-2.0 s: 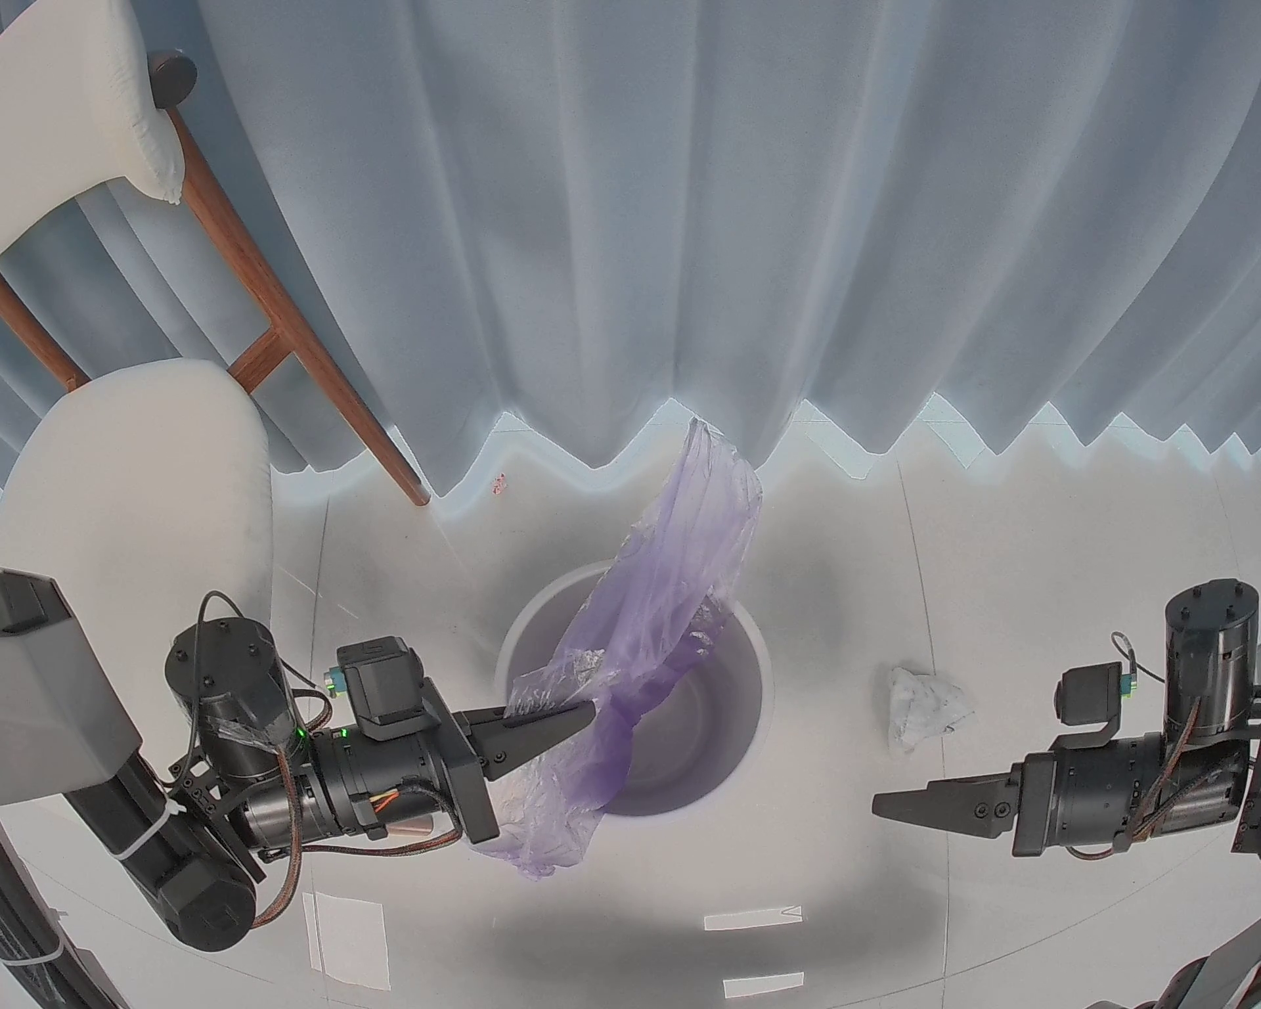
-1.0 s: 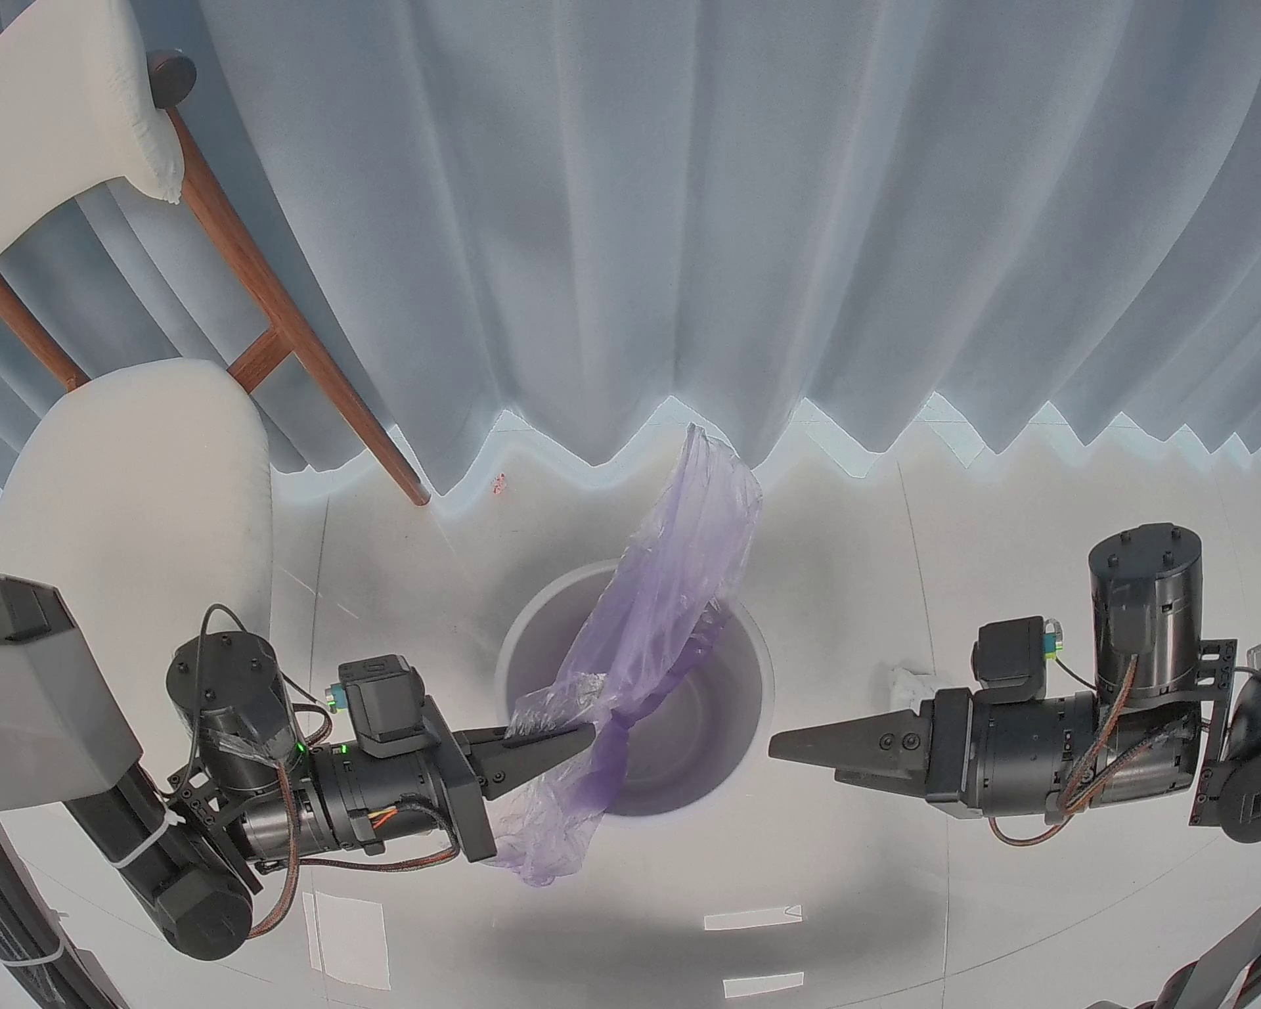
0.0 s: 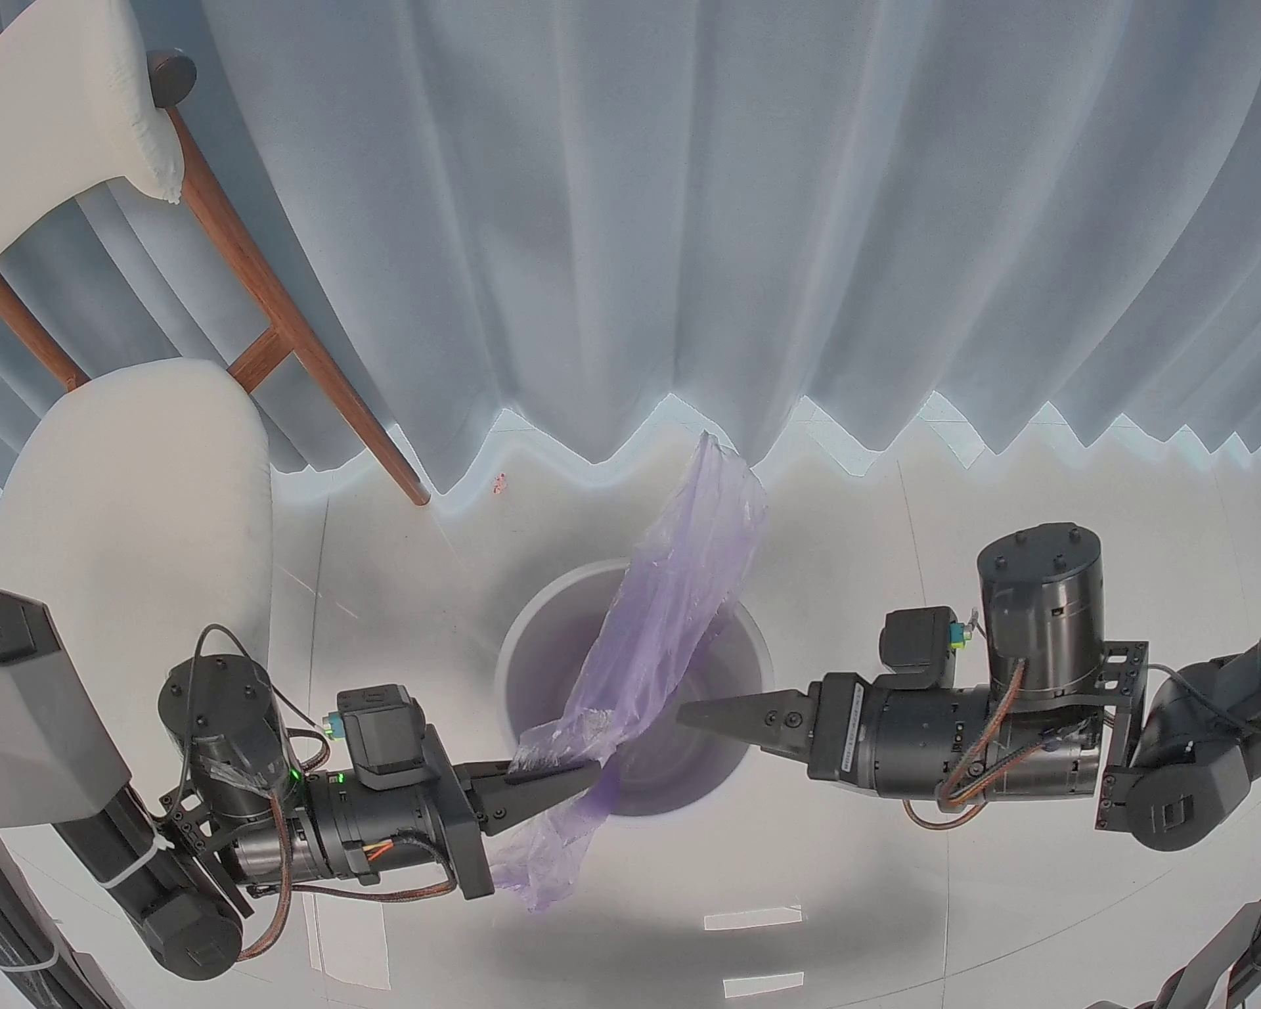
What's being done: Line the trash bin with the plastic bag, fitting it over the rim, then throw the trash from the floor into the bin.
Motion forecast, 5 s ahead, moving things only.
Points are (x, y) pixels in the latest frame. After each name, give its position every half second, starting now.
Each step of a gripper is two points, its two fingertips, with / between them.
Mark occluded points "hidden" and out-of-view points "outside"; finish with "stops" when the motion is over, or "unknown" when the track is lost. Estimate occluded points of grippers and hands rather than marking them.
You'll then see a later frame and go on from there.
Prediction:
purple plastic bag: (636, 670) (674, 717) (672, 717) (676, 727) (687, 738) (694, 747) (686, 748) (668, 728) (633, 669) (611, 613) (608, 596)
robot's left gripper: (591, 766)/(594, 769) (618, 835)/(621, 839) (616, 833)/(619, 837) (618, 830)/(622, 834) (594, 782)/(653, 846) (584, 743)/(662, 803) (600, 784)/(617, 796) (594, 738)/(598, 740) (565, 635)/(569, 636) (536, 558)/(540, 558) (496, 518)/(499, 518)
robot's right gripper: (687, 722)/(770, 750) (675, 679)/(762, 714) (704, 689)/(772, 717) (737, 730)/(742, 732) (762, 732)/(766, 734) (775, 803)/(779, 804) (776, 794)/(779, 795) (772, 760)/(775, 761) (768, 643)/(771, 645) (766, 548)/(768, 551) (795, 502)/(798, 505)

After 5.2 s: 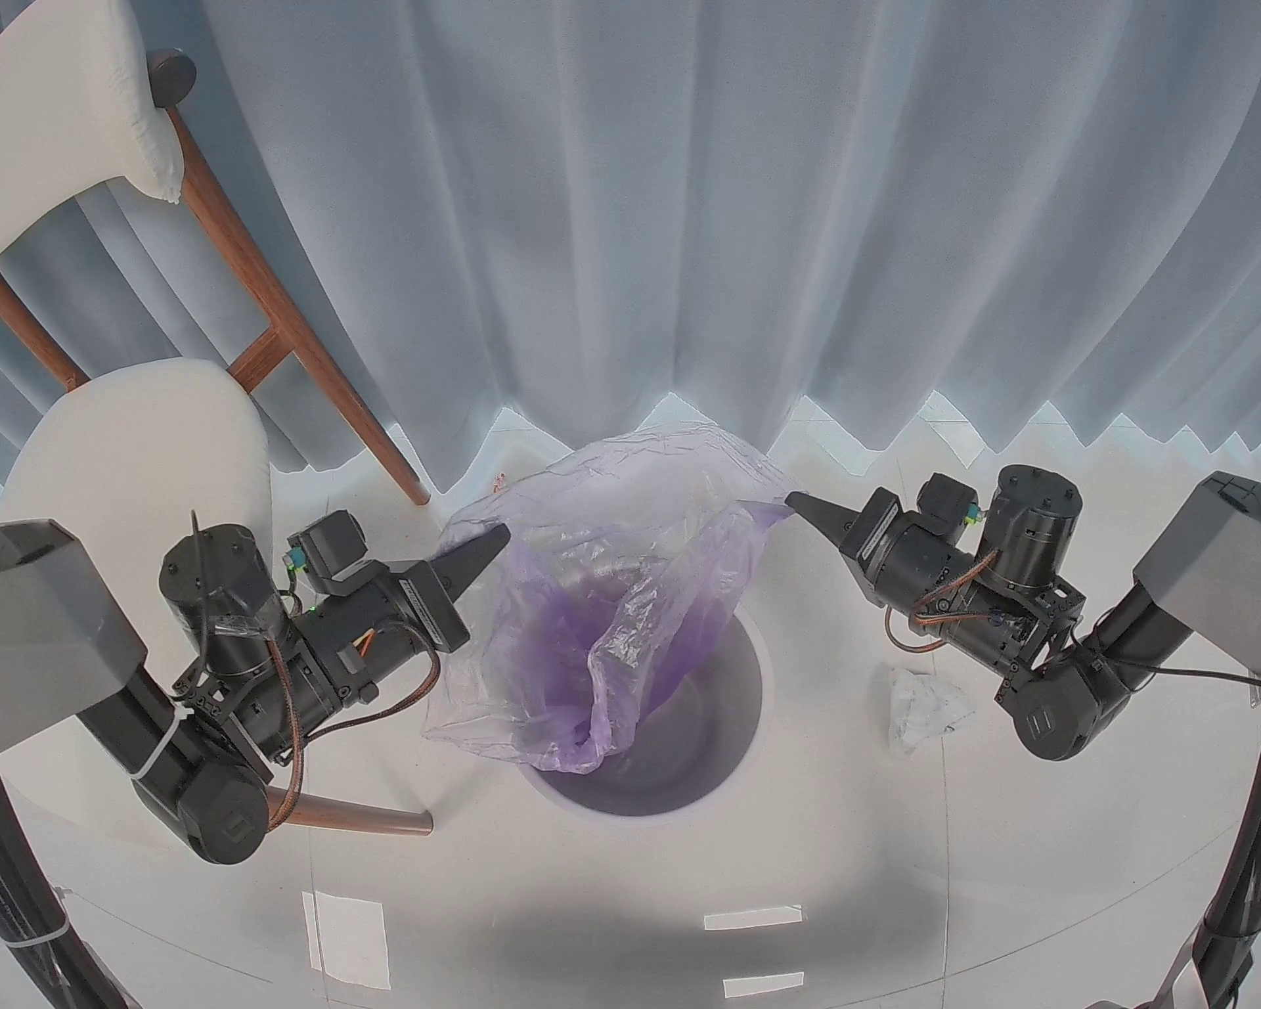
purple plastic bag: (611, 597) (619, 595) (627, 594) (617, 601) (604, 611) (574, 619) (549, 641) (540, 641) (546, 623) stops
round gray trash bin: (634, 690) (632, 685) (629, 681) (630, 678) (630, 678) (591, 679) (532, 689) (515, 698) stops
robot's left gripper: (499, 534)/(502, 533) (486, 561)/(489, 561) (492, 559)/(495, 558) (480, 558)/(483, 557) (503, 538)/(507, 538) (502, 530)/(505, 530) (471, 565)/(474, 565) (447, 530)/(451, 530) (412, 481)/(416, 480) stops
robot's right gripper: (795, 504)/(797, 507) (816, 517)/(819, 519) (808, 551)/(810, 553) (803, 557)/(805, 560) (786, 566)/(787, 568) (738, 582)/(740, 584) (718, 612)/(720, 613) (644, 596)/(676, 611) (742, 630)/(807, 649) (772, 753)/(836, 753) (694, 827)/(768, 807)

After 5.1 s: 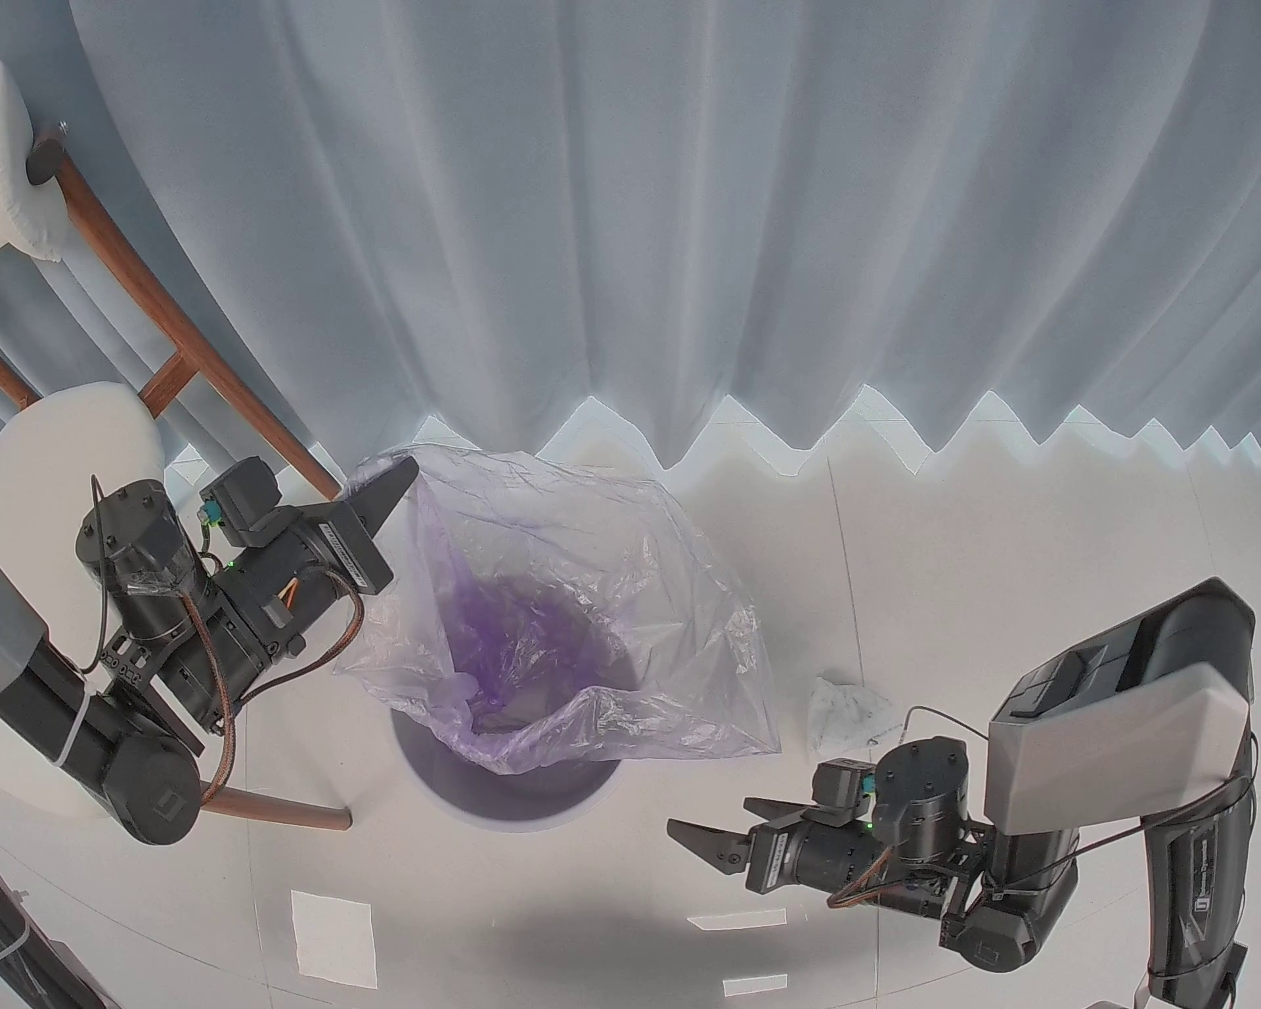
purple plastic bag: (546, 617) (548, 616) (551, 611) (581, 607) (653, 631) (680, 648) (683, 650) (685, 650) (680, 654) stops
round gray trash bin: (514, 698) (511, 698) (505, 696) (560, 688) (647, 676) (691, 674) stops
robot's left gripper: (410, 475)/(413, 475) (410, 475)/(414, 475) (411, 476)/(415, 475) (431, 489)/(435, 489) (531, 590)/(536, 591) (542, 614)/(547, 615) (541, 608)/(545, 609) (528, 584)/(533, 585) (514, 565)/(519, 566) stops
robot's right gripper: (677, 828)/(751, 808) (577, 800)/(657, 796) (603, 758)/(615, 759) (677, 709)/(689, 711) (773, 701)/(784, 704) (772, 706)/(835, 726) (809, 797)/(875, 791) (871, 731)/(903, 733) (862, 695)/(895, 729) (866, 658)/(899, 716) (908, 656)/(951, 703)

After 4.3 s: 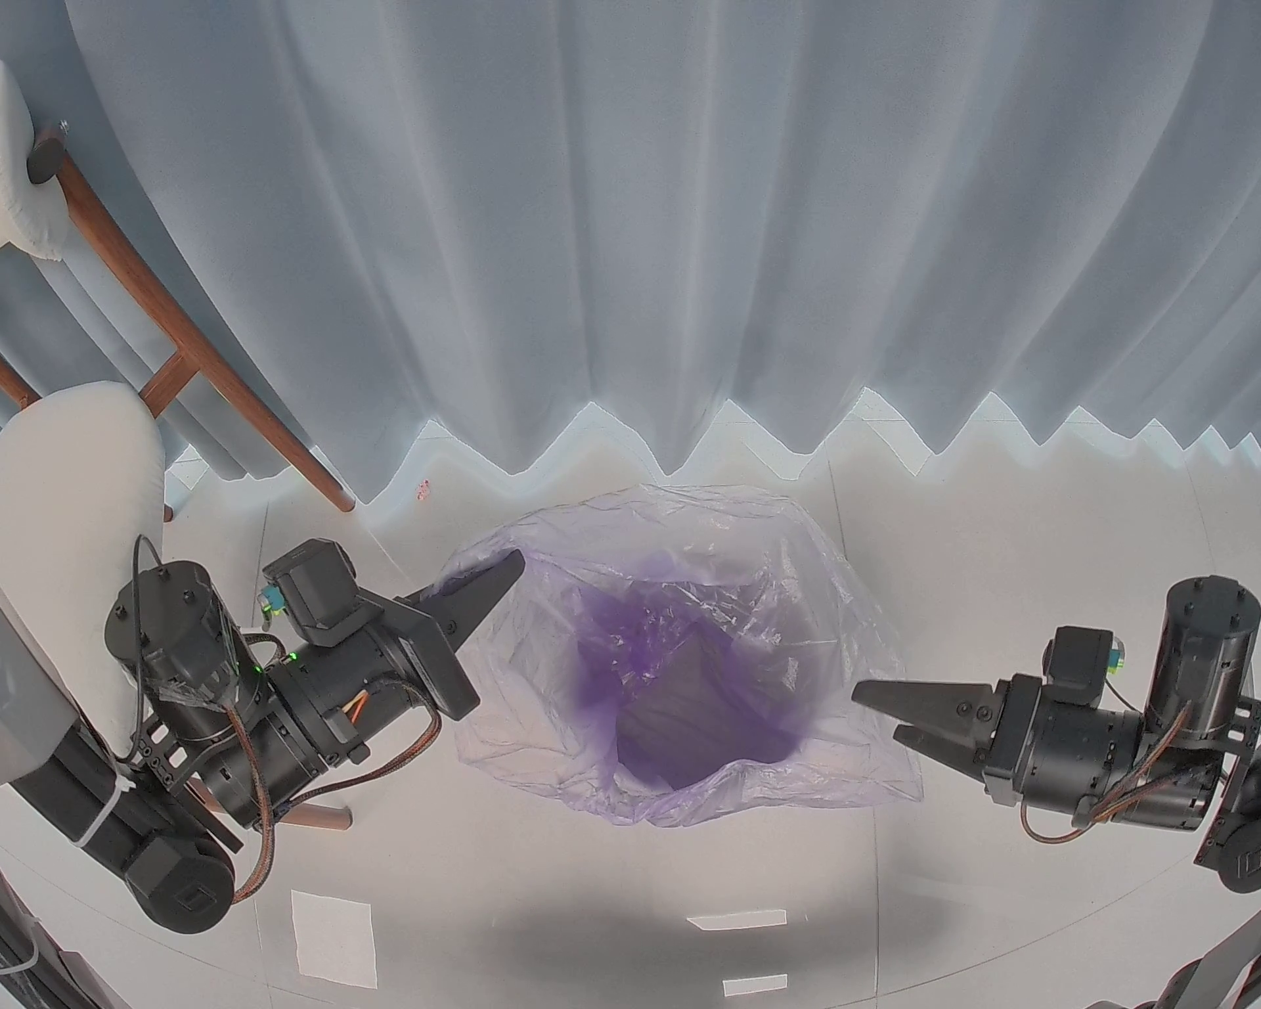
purple plastic bag: (678, 660) (678, 660) (678, 660) (677, 658) (675, 655) (673, 652) (672, 642) (672, 629) (672, 615) (677, 642) (683, 670)
robot's left gripper: (514, 568)/(518, 568) (516, 572)/(521, 573) (516, 570)/(520, 571) (517, 572)/(522, 573) (526, 578)/(530, 579) (518, 570)/(523, 571) (494, 531)/(498, 530) (500, 549)/(503, 547) (491, 616)/(494, 615) (509, 696)/(512, 695) (512, 729)/(516, 728)
robot's right gripper: (863, 700)/(902, 741) (893, 623)/(923, 687) (914, 733)/(971, 747) (880, 794)/(946, 794) (847, 773)/(913, 777) (867, 785)/(871, 786) (862, 629)/(865, 632) (837, 561)/(840, 564) (834, 601)/(836, 604) (849, 666)/(851, 669) (863, 718)/(865, 721)

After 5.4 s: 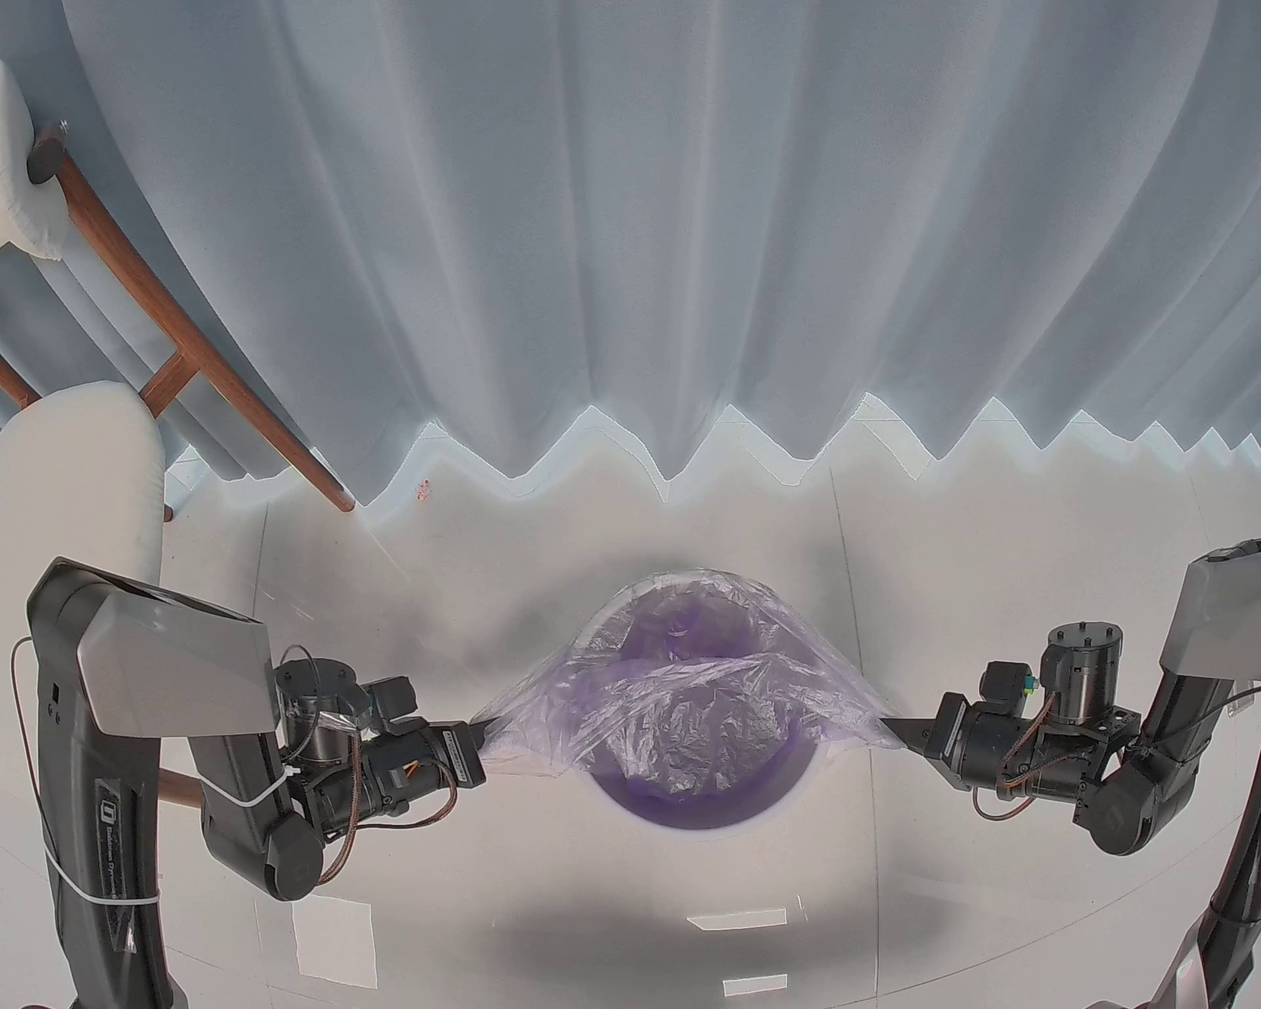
purple plastic bag: (688, 692) (691, 692) (694, 692) (694, 694) (688, 686) (688, 688) (690, 688) (691, 689) (692, 692) (693, 719) (695, 732)
robot's left gripper: (504, 728)/(507, 728) (477, 743)/(511, 741) (447, 746)/(512, 740) (421, 731)/(485, 723) (404, 715)/(468, 705) (411, 724)/(475, 716) (415, 730)/(481, 723) (416, 734)/(481, 727) (424, 747)/(490, 743) (422, 758)/(489, 756) (418, 790)/(487, 796)
robot's right gripper: (872, 732)/(875, 734) (877, 720)/(880, 722) (892, 684)/(915, 728) (950, 616)/(933, 704) (928, 601)/(904, 723) (748, 562)/(775, 674) (660, 641)/(709, 730) (645, 619)/(687, 696) (678, 701)/(681, 706) (711, 867)/(716, 868) (724, 919)/(730, 919)

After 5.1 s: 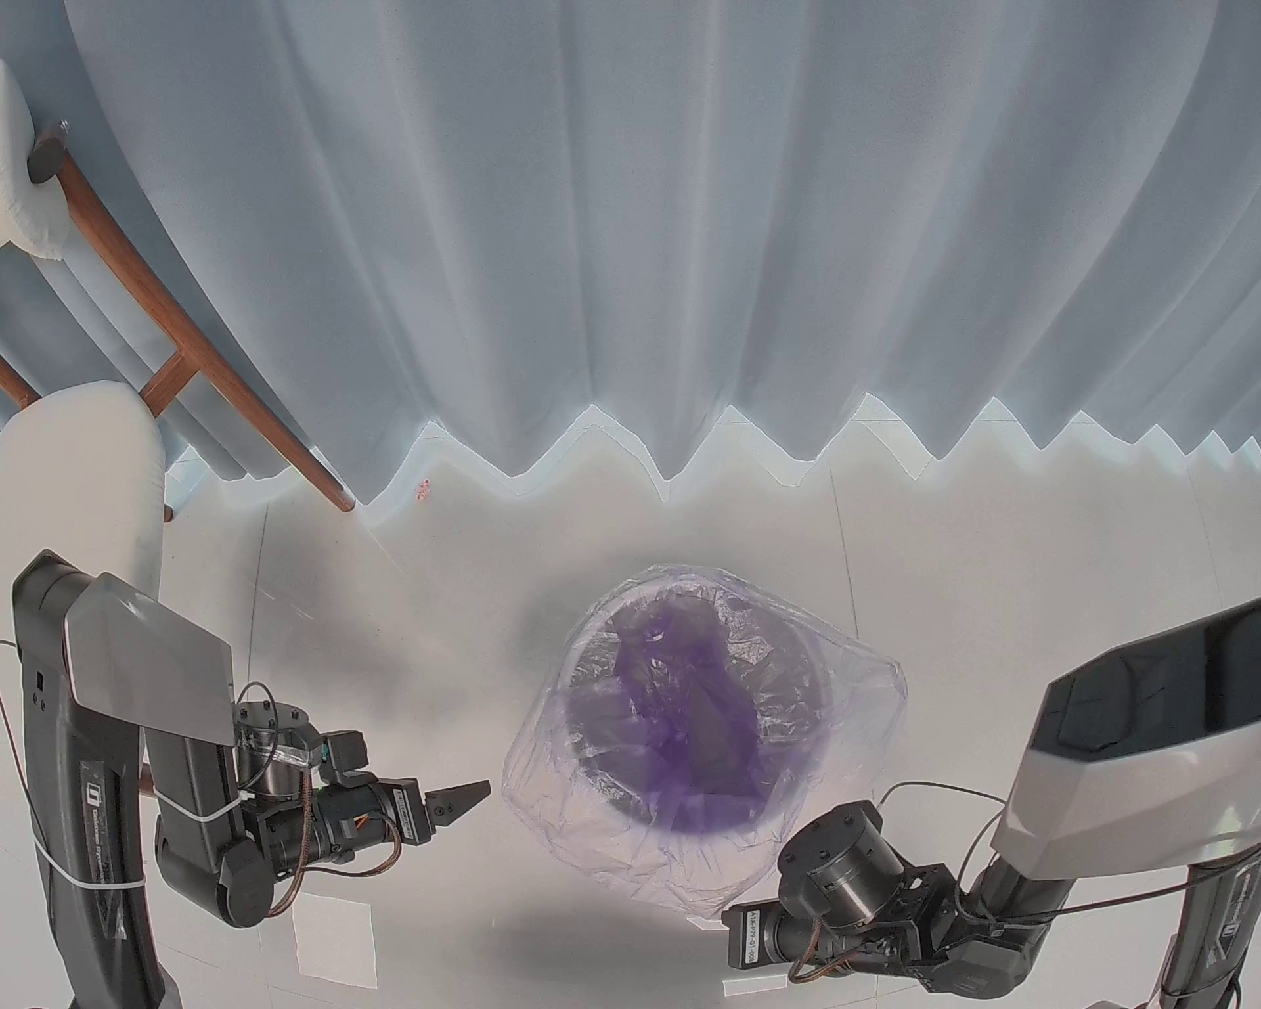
purple plastic bag: (696, 733) (696, 731) (696, 730) (697, 730) (697, 731) (697, 731) (692, 731) (676, 737) (660, 743) stops
round gray trash bin: (696, 705) (696, 705) (696, 705) (696, 705) (696, 705) (696, 705) (690, 705) (669, 713) (648, 721) stops
robot's left gripper: (417, 789)/(485, 794) (411, 791)/(478, 793) (412, 791)/(479, 794) (409, 790)/(477, 792) (406, 778)/(475, 780) (402, 754)/(469, 753) (386, 706)/(451, 702) (368, 664)/(436, 661) (377, 674)/(447, 675) (383, 678)/(452, 680) (386, 682)/(456, 685)
robot's right gripper: (729, 916)/(734, 915) (735, 897)/(740, 896) (694, 907)/(778, 894) (667, 929)/(750, 904) (721, 887)/(786, 876) (861, 686)/(890, 735) (898, 670)/(948, 688) (889, 658)/(953, 662) (856, 641)/(928, 630) (818, 691)/(887, 669) (826, 678)/(859, 670)

